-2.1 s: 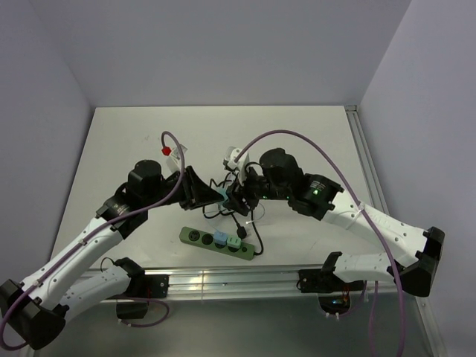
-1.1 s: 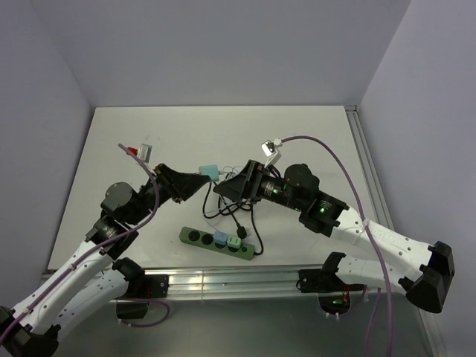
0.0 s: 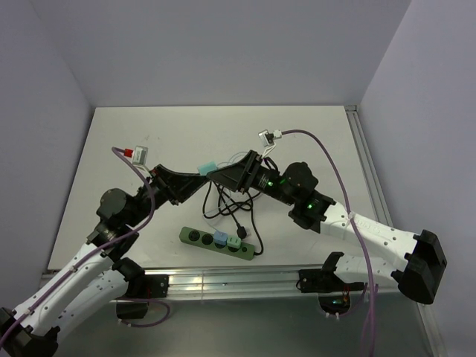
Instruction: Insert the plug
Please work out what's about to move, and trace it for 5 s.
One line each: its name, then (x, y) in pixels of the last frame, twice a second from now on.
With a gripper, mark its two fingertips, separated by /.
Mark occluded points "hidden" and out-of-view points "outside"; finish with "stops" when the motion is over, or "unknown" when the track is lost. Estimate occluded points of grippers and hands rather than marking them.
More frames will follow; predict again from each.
teal charger plug: (207, 170) (206, 171) (205, 173) (202, 192) (194, 222) (193, 234) hidden hidden (193, 230) hidden hidden
robot's left gripper: (206, 175)/(207, 176) (205, 177)/(206, 178) (198, 180)/(202, 179) (169, 213)/(173, 209) (168, 238)/(171, 235) (172, 241)/(175, 237) (173, 240)/(175, 236) (173, 240)/(176, 236) (174, 239)/(177, 235) (177, 236)/(180, 232) (177, 237)/(180, 233)
robot's right gripper: (208, 172)/(212, 172) (205, 170)/(209, 170) (207, 170)/(210, 169) (201, 189)/(206, 185) (188, 228)/(192, 221) (190, 231)/(194, 224) (190, 232)/(194, 225) (191, 232)/(194, 225) (190, 232)/(193, 225) (192, 234)/(195, 227) (190, 237)/(195, 230)

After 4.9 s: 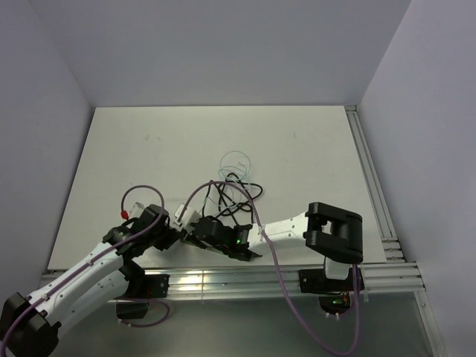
robot's right gripper: (191, 237)/(194, 230) (191, 236)/(196, 229) (194, 243)/(204, 229) (188, 236)/(199, 222) (191, 237)/(201, 224) (195, 237)/(204, 225) (193, 233)/(200, 222) (190, 234)/(197, 224) (191, 233)/(196, 226) (192, 236)/(196, 229) (191, 238)/(196, 232)

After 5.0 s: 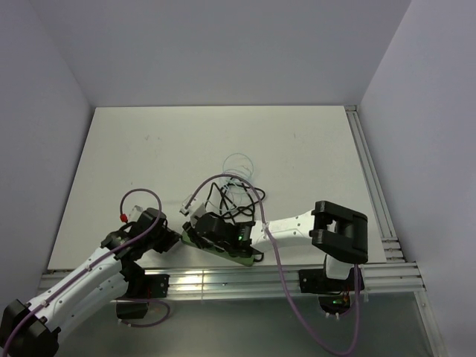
green power strip: (218, 248) (215, 253) (214, 258) (213, 259) (211, 255) (207, 238) (205, 230) stops
blue charger plug: hidden hidden (216, 255) hidden (215, 250) (210, 233) (208, 223) (207, 224) (208, 226) hidden (211, 228)
light green charger plug: hidden (228, 258) (228, 263) hidden (225, 260) (218, 243) (215, 235) (215, 237) (216, 237) hidden (219, 237)
black power cord: (236, 212) (241, 221) (247, 228) (249, 230) (248, 229) (246, 224) (245, 219) stops
thin pale charging cables: (237, 182) (245, 191) (250, 198) (252, 200) (252, 198) (252, 193) (253, 190) stops
robot's left gripper: (177, 239)/(179, 235) (177, 237)/(179, 234) (177, 238)/(179, 235) (171, 234)/(175, 227) (175, 234)/(176, 233) (180, 235)/(180, 235) (191, 235)/(191, 235) (195, 231)/(195, 231) stops
robot's right gripper: (191, 238)/(197, 232) (189, 239)/(195, 234) (190, 243)/(197, 239) (189, 241)/(197, 237) (189, 230)/(196, 226) (189, 209)/(196, 205) (190, 203)/(197, 200) (190, 208)/(196, 204) (189, 209)/(196, 205) (188, 209)/(195, 206) (192, 214)/(204, 208)

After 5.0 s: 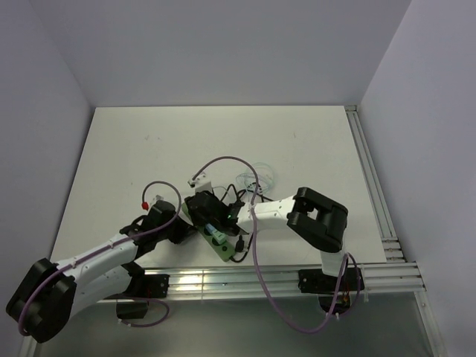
robot's left gripper: (196, 228)/(196, 228) (196, 227)/(196, 227) (186, 230)/(188, 228) (186, 229)/(187, 228) (185, 228)/(186, 227) (180, 230)/(181, 229) stops
robot's right gripper: (192, 214)/(204, 208) (199, 219)/(212, 210) (192, 205)/(205, 197) (190, 212)/(202, 205) (182, 199)/(196, 190) (189, 197)/(201, 189) (188, 205)/(198, 196) (190, 205)/(199, 198) (191, 207)/(199, 201) (194, 210)/(200, 205) (193, 211)/(201, 205)

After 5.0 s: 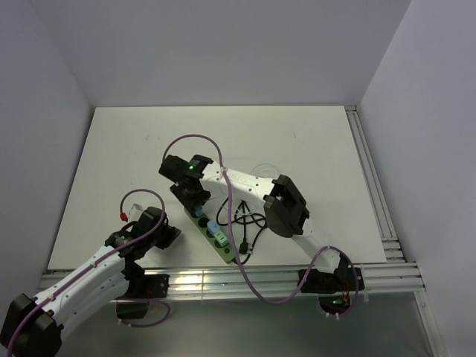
robot's right gripper: (193, 211)/(201, 205) (193, 210)/(200, 204) (193, 209)/(199, 204) (194, 208)/(200, 204) (193, 210)/(199, 205) (193, 211)/(199, 207) (193, 211)/(199, 208) (194, 210)/(200, 207) (188, 208)/(195, 206) (190, 205)/(198, 202) (199, 209)/(214, 200)

